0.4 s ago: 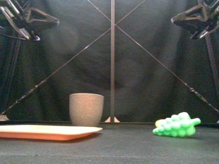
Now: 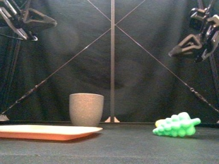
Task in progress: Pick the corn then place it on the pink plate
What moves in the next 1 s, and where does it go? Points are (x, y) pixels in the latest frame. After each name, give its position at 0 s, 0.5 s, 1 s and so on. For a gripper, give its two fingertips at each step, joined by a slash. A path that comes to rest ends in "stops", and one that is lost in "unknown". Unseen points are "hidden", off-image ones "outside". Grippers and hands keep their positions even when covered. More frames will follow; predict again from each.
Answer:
right gripper: (169, 54)/(170, 55) (177, 78)/(178, 81) (171, 94)/(174, 102)

